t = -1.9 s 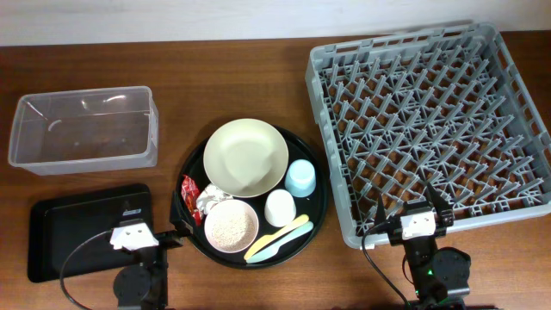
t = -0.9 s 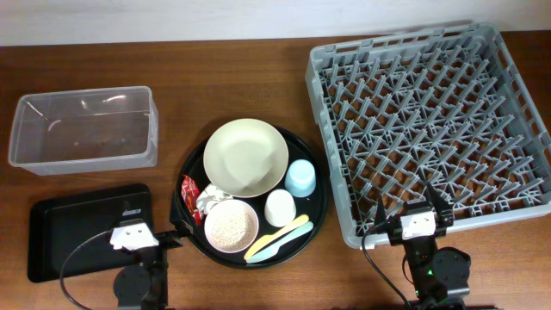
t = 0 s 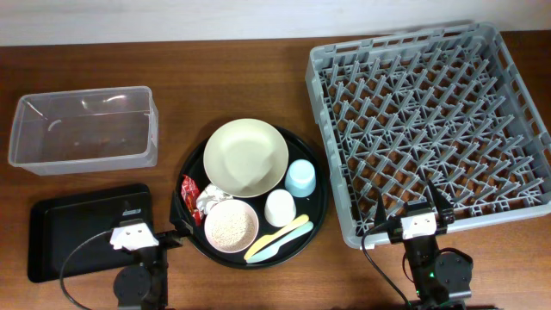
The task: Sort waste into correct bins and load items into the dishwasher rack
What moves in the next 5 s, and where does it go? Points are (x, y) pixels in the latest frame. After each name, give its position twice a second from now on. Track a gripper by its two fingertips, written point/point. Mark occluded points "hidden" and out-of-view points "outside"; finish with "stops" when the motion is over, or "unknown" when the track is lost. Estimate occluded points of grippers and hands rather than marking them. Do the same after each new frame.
robot's right gripper: (381, 191)/(428, 181) (382, 188)/(430, 178) (364, 165)/(406, 146) (282, 178)/(317, 160) (263, 198)/(297, 176) (268, 199)/(296, 178) (268, 227)/(290, 197) (260, 217)/(281, 189) (263, 218)/(282, 194) (268, 215)/(283, 197) (264, 165)/(284, 146)

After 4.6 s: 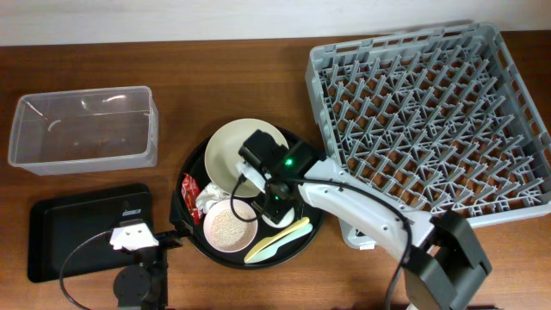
white cup: (278, 210) hidden hidden (528, 146) (521, 158) (513, 169) hidden (511, 174) stops
light blue cup: hidden (300, 178) (300, 178) (300, 178) (300, 178) (300, 178) (300, 178) (300, 178) (300, 179) (307, 166) (314, 151)
robot's right gripper: (267, 212)/(282, 193) (280, 144)/(303, 128) (472, 92)/(500, 101) (526, 136)/(548, 152) (520, 146)/(540, 161) (504, 150)/(535, 171) (413, 107)/(452, 115) (290, 185)/(319, 167) (287, 185)/(313, 170) (297, 184)/(317, 171) (306, 148)/(330, 137)

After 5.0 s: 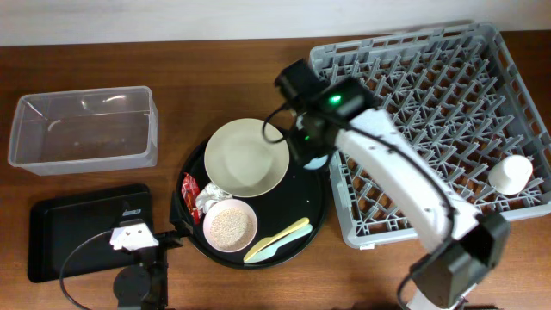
light blue cup: (314, 151) (432, 143) (470, 164) hidden hidden (464, 183) stops
large cream plate: (246, 158) (246, 158) (246, 158) (246, 158) (246, 158) (246, 158) (246, 158) (256, 158) (282, 150) (357, 84) (460, 24)
robot's right gripper: (306, 148)/(330, 137) (428, 126)/(456, 130) (483, 151)/(510, 164) (457, 170)/(489, 186) (388, 119)/(430, 127) (283, 160)/(309, 153) (276, 161)/(301, 160) (288, 167)/(299, 166) (307, 139)/(308, 139) (416, 41)/(417, 41) (537, 9)/(537, 9)

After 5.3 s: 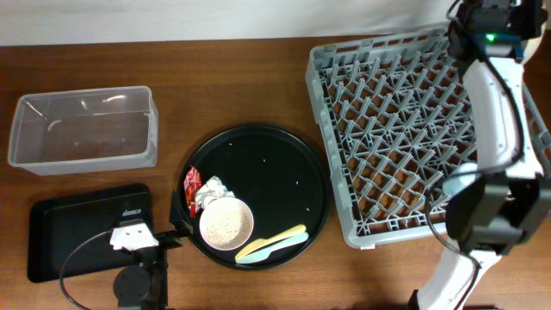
large cream plate: (517, 28) (510, 40) (501, 47) (493, 54) (487, 55) stops
robot's right gripper: (543, 16)/(543, 16) (534, 22)/(535, 22) (533, 34)/(534, 34) (498, 30)/(509, 24) (377, 27)/(403, 5) outside (291, 50)/(348, 21) (271, 138)/(315, 118) (277, 202)/(300, 174) (273, 218)/(292, 192) (283, 118)/(316, 105)

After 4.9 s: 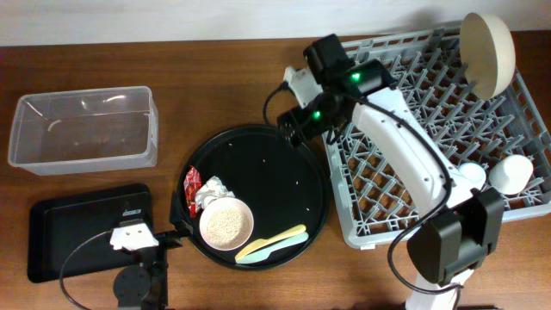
small pink bowl: (226, 224) (226, 224) (226, 224) (226, 224) (226, 224) (226, 224) (226, 224) (226, 224) (227, 216) (181, 195) (132, 221)
white rice: (226, 226) (226, 226) (226, 226) (226, 226) (226, 226) (226, 226) (226, 226) (226, 226) (226, 218) (182, 196) (134, 222)
robot's left gripper: (127, 202)/(172, 192) (124, 198)/(170, 188) (143, 193)/(189, 193) (145, 194)/(191, 188) (179, 214)/(217, 207) (188, 234)/(216, 232) (198, 226)/(207, 226) (203, 221)/(206, 221) (202, 217)/(202, 217) (148, 199)/(148, 199) (71, 237)/(71, 237)
robot's right gripper: (281, 134)/(310, 119) (340, 42)/(395, 27) (335, 44)/(390, 30) stops

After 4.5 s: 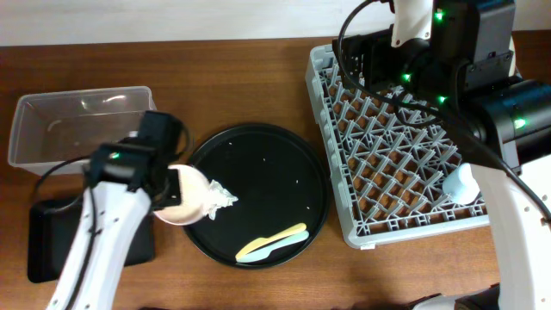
small pink bowl: (181, 195) (132, 221) (84, 247) (79, 254) hidden (53, 239) (59, 237) (72, 233) (79, 229) stops
white rice: (182, 196) (134, 222) (86, 248) (82, 257) (95, 245) (93, 239) (95, 234) (100, 230) (105, 227) stops
robot's left gripper: (148, 199)/(148, 199) (71, 237)/(71, 237) (52, 268)/(52, 268) (49, 271)/(49, 271) (43, 269)/(43, 269) (12, 242)/(12, 242) (18, 245)/(18, 245) (36, 228)/(36, 228) (48, 212)/(48, 212) (44, 228)/(44, 228) (55, 217)/(55, 217)

